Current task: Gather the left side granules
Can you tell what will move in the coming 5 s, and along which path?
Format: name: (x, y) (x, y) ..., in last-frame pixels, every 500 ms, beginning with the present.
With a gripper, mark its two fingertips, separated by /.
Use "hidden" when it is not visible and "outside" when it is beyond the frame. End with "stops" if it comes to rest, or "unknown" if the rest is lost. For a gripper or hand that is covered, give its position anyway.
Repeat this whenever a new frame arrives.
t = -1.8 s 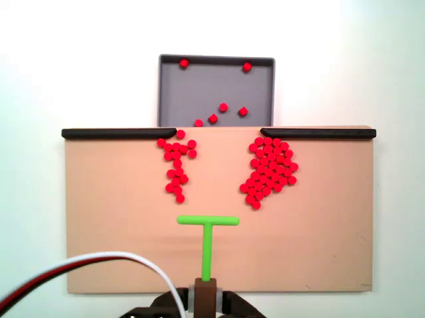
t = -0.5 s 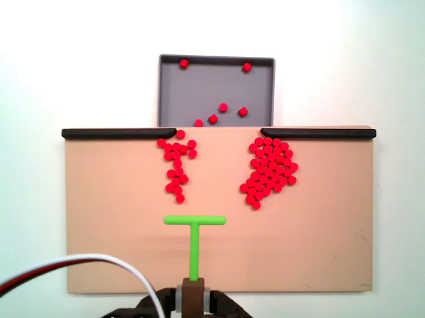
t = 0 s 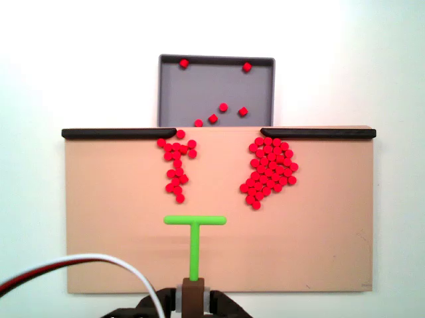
green T-shaped pusher: (195, 246) (197, 248) (203, 246) (175, 240) (147, 234) (131, 220) (124, 200) (122, 191) (122, 190) (123, 188) (129, 186)
black robot gripper: (179, 287)/(207, 288) (180, 288)/(209, 290) (177, 286)/(205, 294) (139, 269)/(161, 283) (101, 251)/(118, 271) (84, 225)/(95, 247) (81, 193)/(84, 215) (81, 179)/(82, 202) (84, 178)/(85, 201) (85, 177)/(87, 200) (93, 176)/(94, 199)

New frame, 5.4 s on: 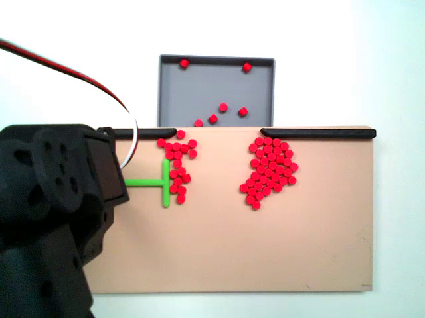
green T-shaped pusher: (147, 183) (163, 184) (184, 179) (195, 176) (188, 173) (165, 169) (170, 199) (195, 250) (213, 255) (222, 254) (220, 252)
small cluster of red granules: (179, 164) (185, 164) (194, 164) (198, 163) stops
black robot gripper: (112, 172)/(112, 195) (129, 174)/(130, 196) (151, 170)/(153, 192) (164, 167)/(166, 189) (155, 164)/(157, 188) (126, 169)/(133, 192) (138, 215)/(154, 230) (181, 286)/(207, 288) (201, 296)/(230, 295) (210, 295)/(238, 293) (208, 293)/(235, 292)

